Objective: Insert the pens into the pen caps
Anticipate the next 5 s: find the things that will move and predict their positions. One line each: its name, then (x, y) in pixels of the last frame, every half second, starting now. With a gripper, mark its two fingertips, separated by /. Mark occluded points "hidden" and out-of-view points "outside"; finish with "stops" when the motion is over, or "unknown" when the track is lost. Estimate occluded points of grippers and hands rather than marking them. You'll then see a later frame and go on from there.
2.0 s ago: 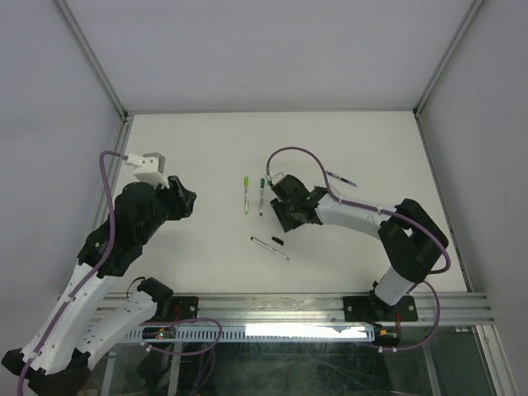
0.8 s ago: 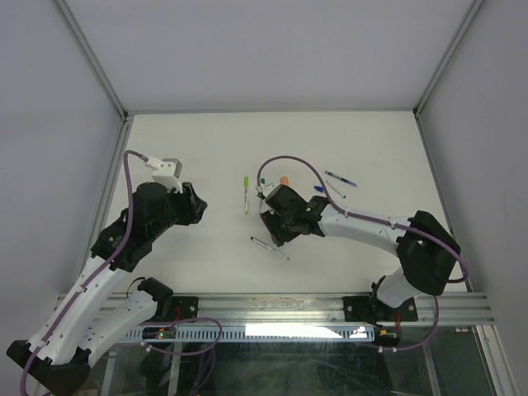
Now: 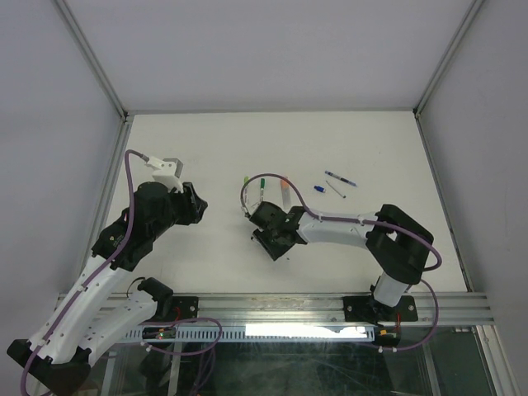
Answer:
white pen with black end: (270, 248) (270, 248) (270, 248) hidden (298, 293) (317, 304) (331, 312) (335, 315) (341, 318) stops
robot's left gripper: (194, 202)/(205, 203) (197, 202)/(208, 202) (211, 211)/(221, 209) (219, 218)/(229, 216) (231, 226)/(241, 226) stops
robot's right gripper: (273, 255)/(279, 250) (278, 254)/(279, 253) (274, 252)/(275, 251) (282, 259)/(282, 258) (282, 262)/(281, 260) (290, 251)/(296, 249) (325, 277)/(334, 281) (324, 295)/(334, 299) (329, 301)/(338, 306) (333, 302)/(344, 306) (336, 312)/(345, 313)

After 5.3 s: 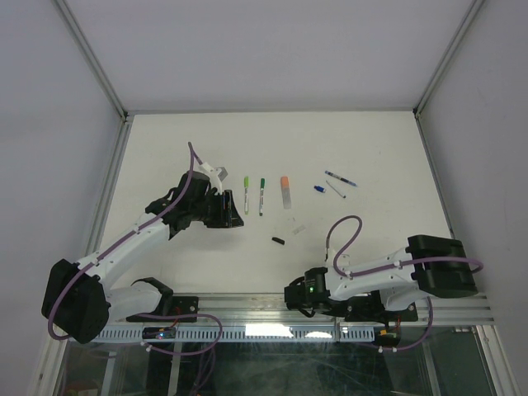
white pen with black end: (337, 318) (314, 308) (291, 298) hidden hidden hidden hidden hidden hidden hidden hidden
robot's right gripper: (337, 312)/(340, 312) (317, 302)/(318, 302) (302, 276)/(302, 276) (281, 284)/(289, 285) (282, 288)/(294, 291) (286, 294)/(297, 297) (294, 297)/(295, 297) (291, 302)/(293, 302) (285, 296)/(292, 299) (285, 296)/(291, 299) (277, 274)/(284, 279)

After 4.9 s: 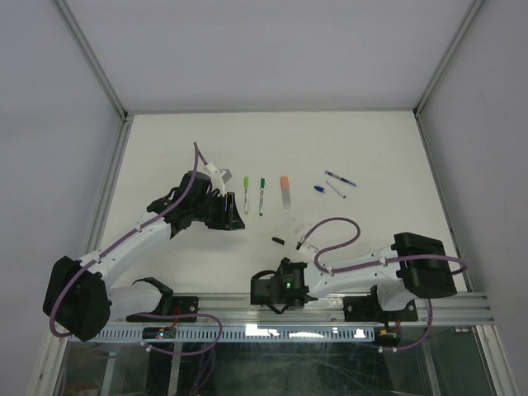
white pen with black end: hidden (283, 299) hidden hidden hidden hidden (310, 314) (321, 317) (331, 320) stops
robot's left gripper: (235, 225)/(244, 226) (245, 229)/(255, 232) (272, 276)/(280, 286) (271, 290)/(279, 301) (275, 299)/(279, 306) (279, 300)/(280, 303) (281, 292)/(282, 294) (283, 289)/(290, 298) (320, 298)/(329, 305) (329, 312)/(341, 318) (328, 312)/(338, 317)
robot's right gripper: (275, 284)/(283, 288) (300, 230)/(312, 238) (334, 205)/(346, 214) (330, 211)/(341, 219) (329, 211)/(341, 219) (330, 213)/(341, 220) (330, 213)/(342, 221) (329, 221)/(340, 229) (335, 217)/(343, 227) stops

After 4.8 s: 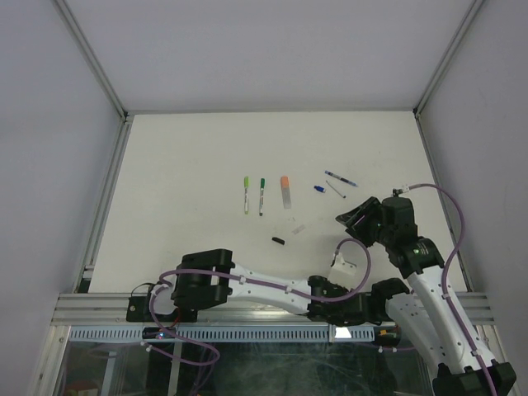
white pen with black end: (331, 320) (330, 319) (323, 314) (312, 302) (307, 297) (308, 299) (305, 291) (289, 260) (273, 229) (270, 222) (269, 220)
robot's left gripper: (326, 312)/(338, 317) (330, 313)/(333, 315) (324, 307)/(327, 308) (310, 291)/(313, 292) (307, 291)/(310, 292) (308, 295)/(313, 297) (306, 289)/(308, 290) (281, 238)/(284, 238) (269, 218)/(272, 218) stops
robot's right gripper: (338, 218)/(347, 228) (339, 220)/(347, 230) (339, 221)/(348, 231) (338, 223)/(348, 233) (338, 224)/(348, 233) (337, 226)/(346, 235) (337, 227)/(347, 235) (320, 222)/(329, 226) (298, 228)/(304, 228) (272, 238)/(277, 236) (265, 240)/(266, 240)

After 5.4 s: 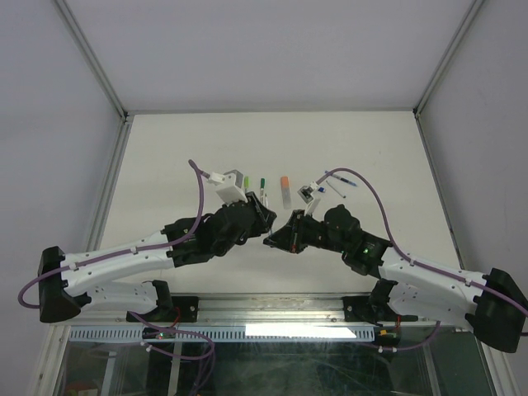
white pen with black end: (268, 219) (265, 214) (262, 209) (233, 199) (215, 195) (212, 196) stops
robot's left gripper: (266, 216)/(274, 214) (274, 217)/(276, 216) (269, 210)/(272, 210) (224, 189)/(227, 189) (219, 201)/(222, 201) (217, 200)/(219, 200) stops
robot's right gripper: (265, 240)/(265, 240) (263, 234)/(263, 234) (265, 237)/(274, 234) (276, 230)/(292, 228) (274, 233)/(291, 238) (274, 232)/(287, 244) (275, 233)/(285, 245) (277, 233)/(285, 244) (280, 238)/(283, 240) (267, 234)/(273, 235) (266, 239)/(274, 239)

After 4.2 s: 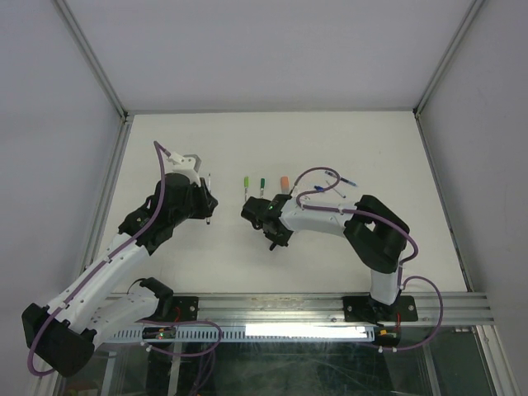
white pen with black end: (209, 199) (209, 199) (209, 199) (209, 199) (210, 200) (218, 204) (225, 210) (228, 217) (237, 226) (246, 233) (247, 233)
small black pen cap: (273, 246) (271, 245) (269, 245) (267, 244) (267, 245) (278, 251) (285, 255) (287, 256) (285, 252) (283, 248) (283, 247)
robot's left gripper: (213, 201)/(216, 201) (213, 201)/(216, 201) (213, 201)/(216, 201) (213, 201)/(216, 201) (213, 201)/(216, 201) (219, 204)/(222, 204) (231, 216)/(233, 215) (232, 221)/(235, 220) (246, 235)/(248, 235) (252, 238)/(255, 238) (253, 239)/(255, 239)
robot's right gripper: (278, 238)/(281, 239) (265, 234)/(272, 235) (267, 242)/(274, 242) (265, 240)/(271, 240) (266, 239)/(269, 239) (280, 246)/(282, 246) (283, 251)/(287, 250) (286, 250)/(286, 250) (286, 249)/(286, 249) (281, 244)/(282, 244) (282, 243)/(283, 243)

